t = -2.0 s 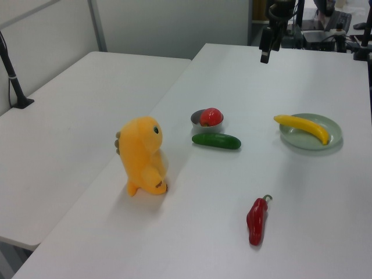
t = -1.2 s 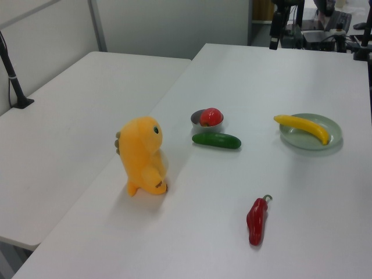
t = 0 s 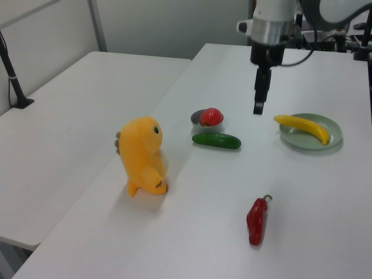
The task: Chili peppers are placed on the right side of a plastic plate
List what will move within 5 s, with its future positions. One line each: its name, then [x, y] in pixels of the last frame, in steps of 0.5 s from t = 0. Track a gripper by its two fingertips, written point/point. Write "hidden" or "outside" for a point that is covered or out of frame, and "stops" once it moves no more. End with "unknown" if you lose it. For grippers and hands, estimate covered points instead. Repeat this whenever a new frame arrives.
red chili pepper: [257, 220] [257, 220] [257, 220] [257, 220] [257, 220] [257, 220] [257, 220] [259, 220] [259, 217] [255, 193] [255, 142]
gripper: [259, 100]/[258, 115] [256, 153]/[252, 172] [256, 177]/[236, 190] [270, 191]/[236, 196] [280, 212]/[247, 217] [273, 214]/[239, 217] [270, 213]/[239, 217] [261, 218]/[247, 220] [259, 215]/[245, 218] [250, 190]/[240, 196] [248, 142]/[241, 149]

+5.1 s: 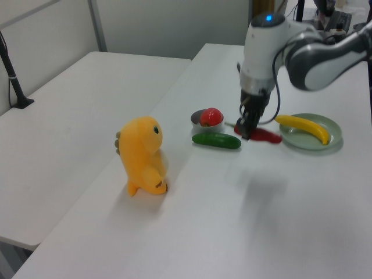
red chili pepper: [256, 134] [275, 100] [297, 93] [310, 93] [312, 98] [311, 104] [309, 108] stops
gripper: [252, 131]/[246, 139] [271, 94]/[267, 101] [293, 94]/[290, 101] [309, 93]/[307, 100] [314, 97]/[313, 104] [304, 103]/[303, 110] [296, 94]/[293, 109] [277, 59]/[268, 71] [269, 49]/[258, 58] [270, 44]/[259, 53] [277, 37]/[268, 44]

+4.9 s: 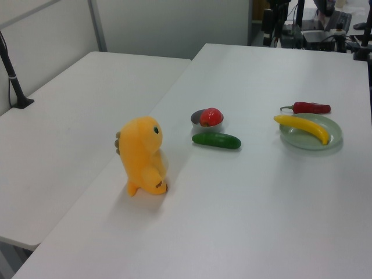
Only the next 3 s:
gripper: [277, 38]/[267, 46] [281, 31]/[272, 38] [284, 32]/[275, 39] [284, 38]/[275, 45] [283, 38]/[275, 45] [273, 31]/[263, 40] [271, 33]/[261, 42]

